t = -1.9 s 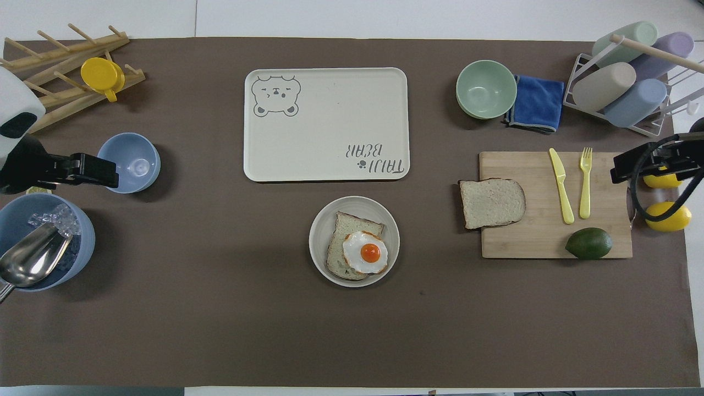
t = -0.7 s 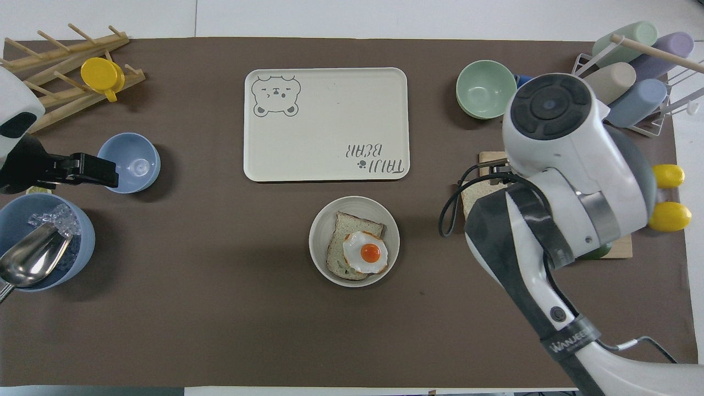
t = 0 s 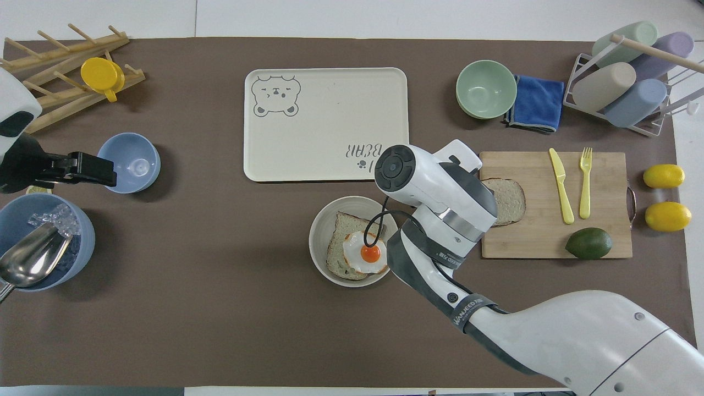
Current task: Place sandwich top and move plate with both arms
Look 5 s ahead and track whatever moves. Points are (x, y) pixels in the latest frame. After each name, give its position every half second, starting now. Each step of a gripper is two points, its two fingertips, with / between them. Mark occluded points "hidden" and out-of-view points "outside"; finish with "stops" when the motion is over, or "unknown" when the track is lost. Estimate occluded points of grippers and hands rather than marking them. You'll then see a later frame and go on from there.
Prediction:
plain bread slice: (492, 202) (492, 202) (492, 202) (492, 202) (492, 201) (455, 191) (433, 185) hidden hidden (361, 232) (361, 237)
robot's right gripper: (481, 199)/(442, 198) (487, 203)/(447, 202) (491, 209)/(452, 209) (492, 214)/(462, 215) (485, 211)/(479, 211) (460, 206)/(454, 207) (425, 215)/(419, 216) (398, 212)/(393, 213) (387, 231)/(383, 231) (373, 249)/(368, 250) (369, 252)/(364, 253)

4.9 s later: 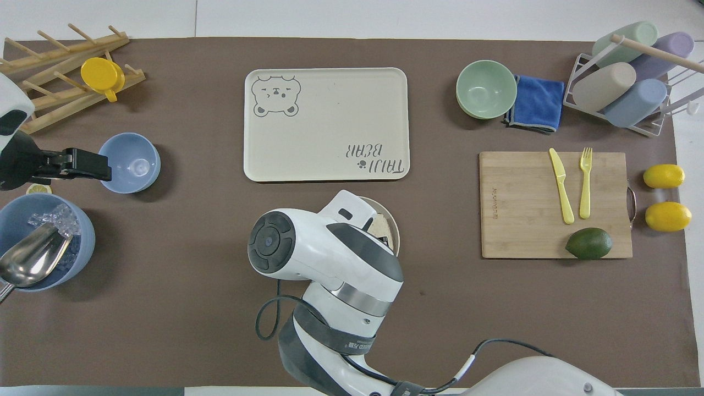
robot's left gripper: (104, 172)/(45, 176) (106, 173)/(48, 177) (111, 173)/(55, 177) (167, 177)/(117, 180) (254, 197)/(210, 198) (304, 228)/(266, 226) (315, 236)/(281, 234) (317, 241)/(290, 241) (319, 244)/(299, 245) (316, 245)/(305, 245) (312, 244)/(310, 244)
robot's right gripper: (371, 251)/(366, 252) (365, 254)/(349, 256) (369, 232)/(324, 231) (473, 165)/(421, 157) (581, 171)/(524, 165) (675, 169)/(618, 165) (689, 171)/(632, 166) (693, 187)/(636, 183) (695, 177)/(637, 174) (677, 169)/(619, 169) (662, 162)/(603, 165)

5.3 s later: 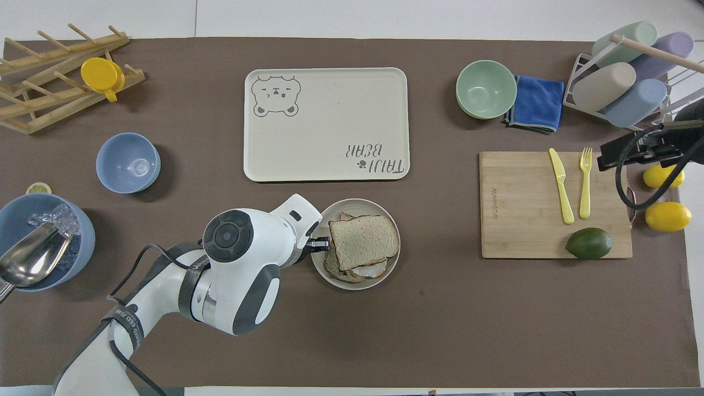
plain bread slice: (363, 241) (362, 221) (357, 187) (346, 150) (330, 106) (331, 113) stops
round white plate: (354, 244) (352, 224) (347, 194) (337, 158) (323, 115) (323, 121) stops
bread slice with fried egg: (355, 249) (354, 230) (347, 199) (338, 163) (325, 120) (326, 125) stops
robot's left gripper: (312, 244)/(310, 244) (310, 232)/(309, 232) (296, 193)/(295, 193) (286, 148)/(285, 148) (278, 122)/(277, 123) (280, 126)/(279, 126) (287, 119)/(266, 125) (232, 93)/(193, 102) (157, 100)/(107, 108) (104, 157)/(43, 168) (124, 186)/(66, 193)

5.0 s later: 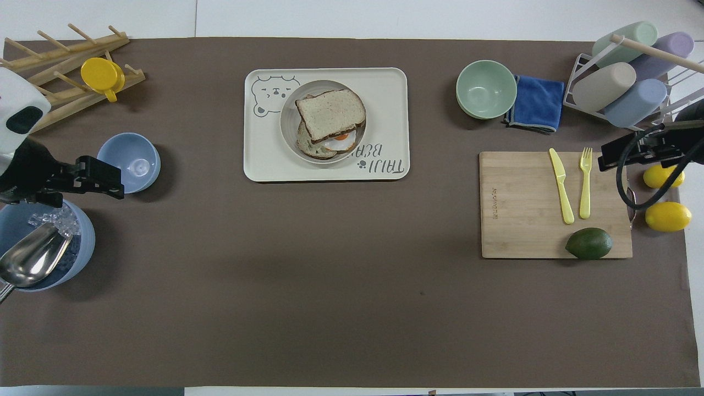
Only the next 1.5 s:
robot's left gripper: (124, 185)/(66, 193) (113, 177)/(51, 178) (115, 179)/(54, 181) unknown

